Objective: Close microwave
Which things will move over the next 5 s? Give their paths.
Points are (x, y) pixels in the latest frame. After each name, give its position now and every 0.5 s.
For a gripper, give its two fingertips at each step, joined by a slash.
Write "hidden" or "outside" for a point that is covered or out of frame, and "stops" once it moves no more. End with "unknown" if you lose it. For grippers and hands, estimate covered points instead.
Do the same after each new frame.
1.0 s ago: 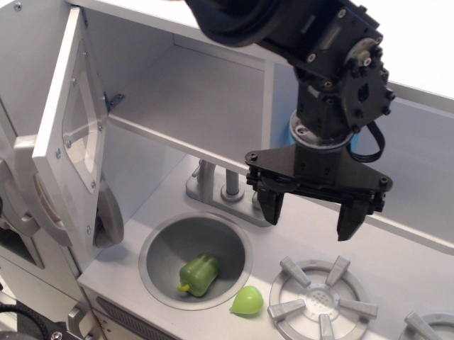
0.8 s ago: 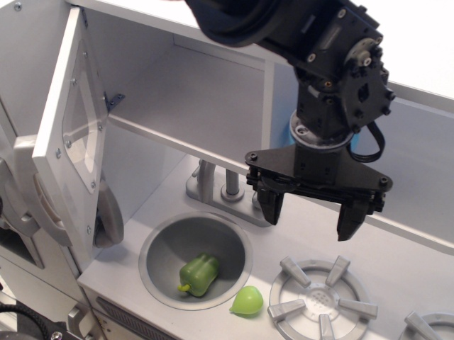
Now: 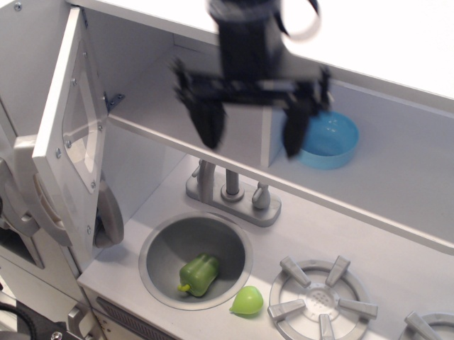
white microwave door: (72, 135) (72, 135) (72, 135) (72, 135) (72, 135) (98, 133) (152, 112) (170, 97) (171, 96) (172, 96) (175, 92)
black robot gripper: (213, 148)/(292, 157) (110, 96)/(182, 98) (37, 85)/(106, 84) (17, 89)/(84, 90) (30, 104)/(96, 108) (74, 115)/(142, 115) (168, 106)/(241, 102) (178, 130)/(251, 127) (135, 161)/(204, 169) (122, 125)/(185, 125) (125, 101)/(186, 96)

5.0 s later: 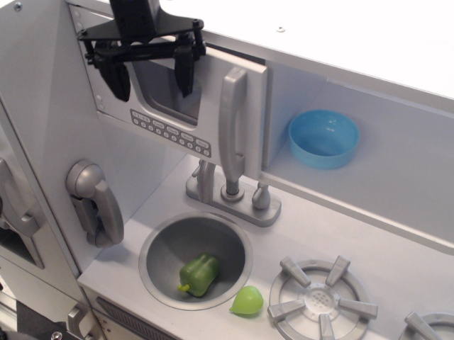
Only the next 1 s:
black robot gripper: (125, 101)/(186, 96) (126, 102)/(186, 98) (94, 127)/(155, 129)

